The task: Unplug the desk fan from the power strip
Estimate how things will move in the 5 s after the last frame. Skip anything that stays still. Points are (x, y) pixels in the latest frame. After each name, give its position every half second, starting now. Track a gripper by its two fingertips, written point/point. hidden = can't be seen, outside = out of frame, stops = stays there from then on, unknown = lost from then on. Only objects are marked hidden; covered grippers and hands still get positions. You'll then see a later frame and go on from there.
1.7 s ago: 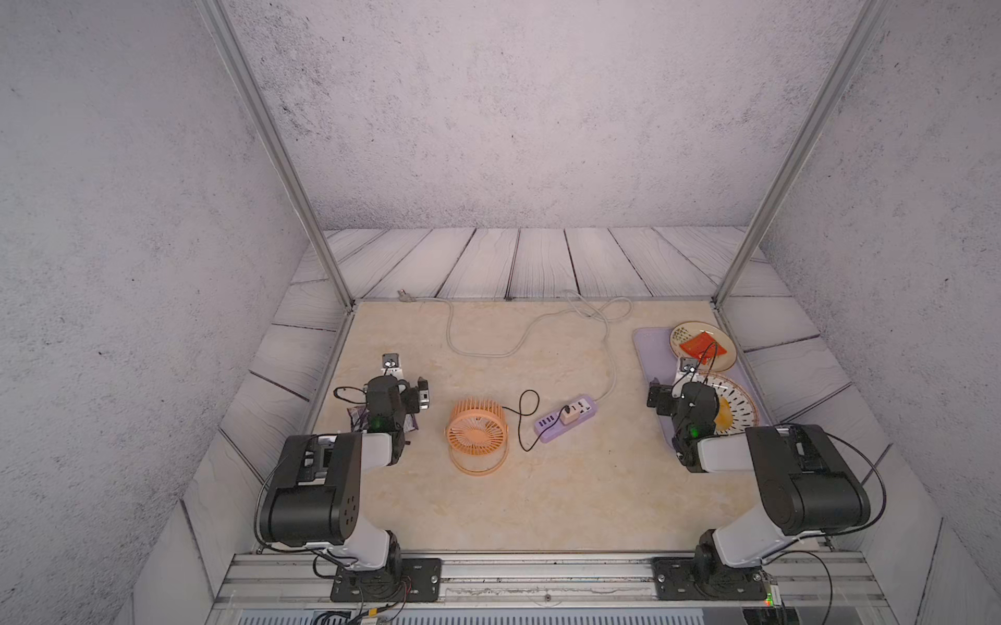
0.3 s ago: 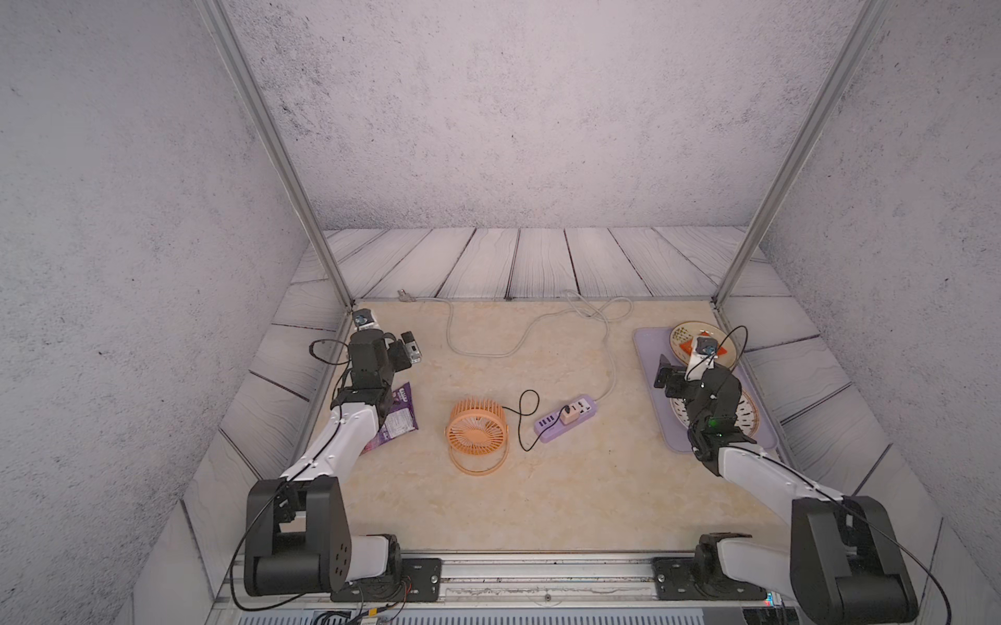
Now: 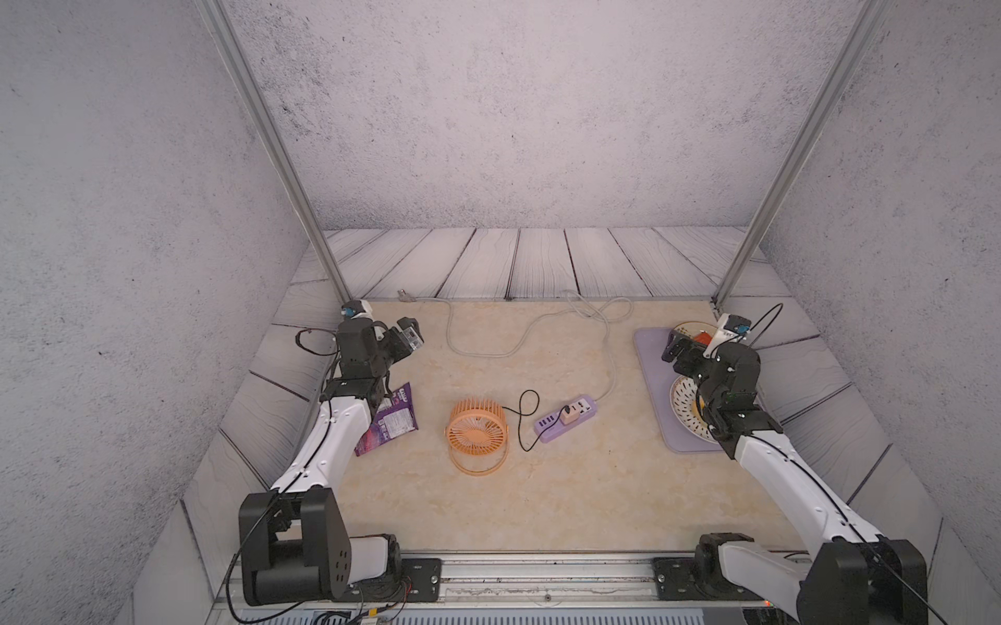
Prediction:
left gripper: (410, 319)/(421, 344) (477, 352)/(481, 378) (523, 377)/(522, 403) (536, 389)/(531, 413) (546, 400)/(539, 423) (555, 411)/(546, 434) (564, 422)/(553, 444) (566, 429)/(556, 451) (563, 433)/(557, 456) stops
right gripper: (663, 358)/(674, 331) (654, 380)/(655, 360) (649, 398)/(642, 381) (650, 408)/(642, 391) (650, 413)/(640, 397) (649, 415)/(639, 399) (648, 417)/(637, 401) (647, 418)/(636, 403) stops

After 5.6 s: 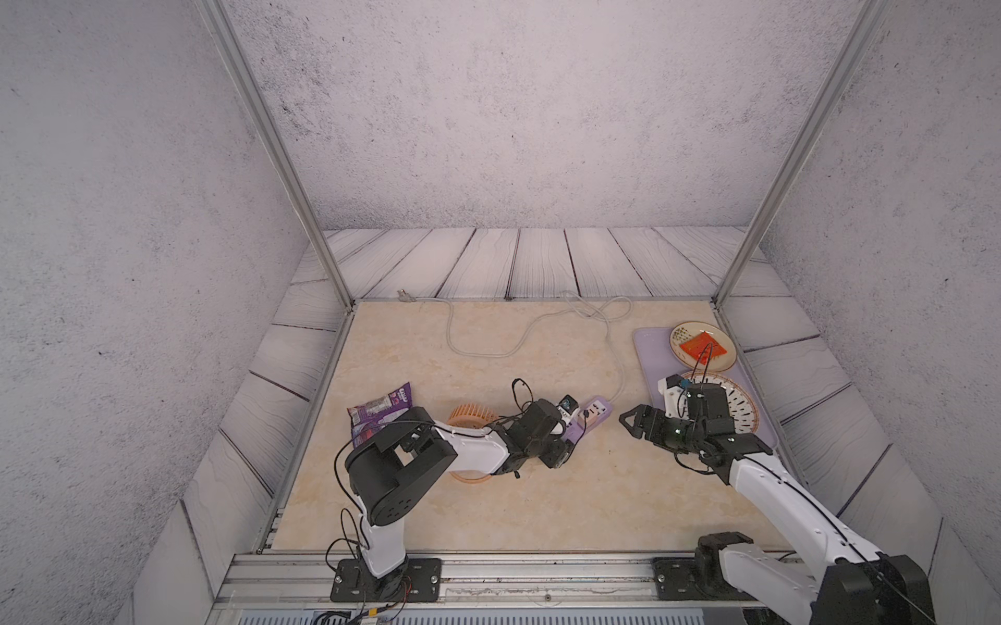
right gripper: (633, 434)/(619, 417) (623, 441)/(610, 420) (619, 442)/(608, 420) (613, 454)/(601, 429) (607, 457)/(593, 431) (602, 458)/(587, 432) (599, 456)/(584, 431) (595, 454)/(580, 429) (591, 451)/(576, 427) stops

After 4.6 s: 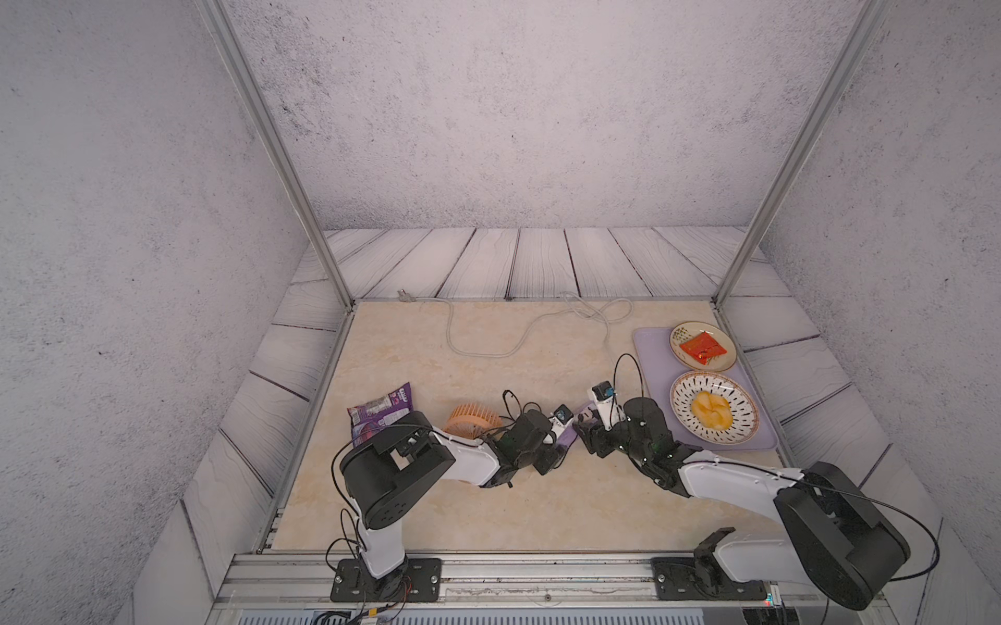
right gripper: (588, 448)/(574, 425) (587, 446)/(574, 424) (586, 444)/(574, 423) (586, 440)/(573, 422) (585, 436)/(573, 422) (585, 432)/(574, 422) (585, 431)/(574, 424) stops

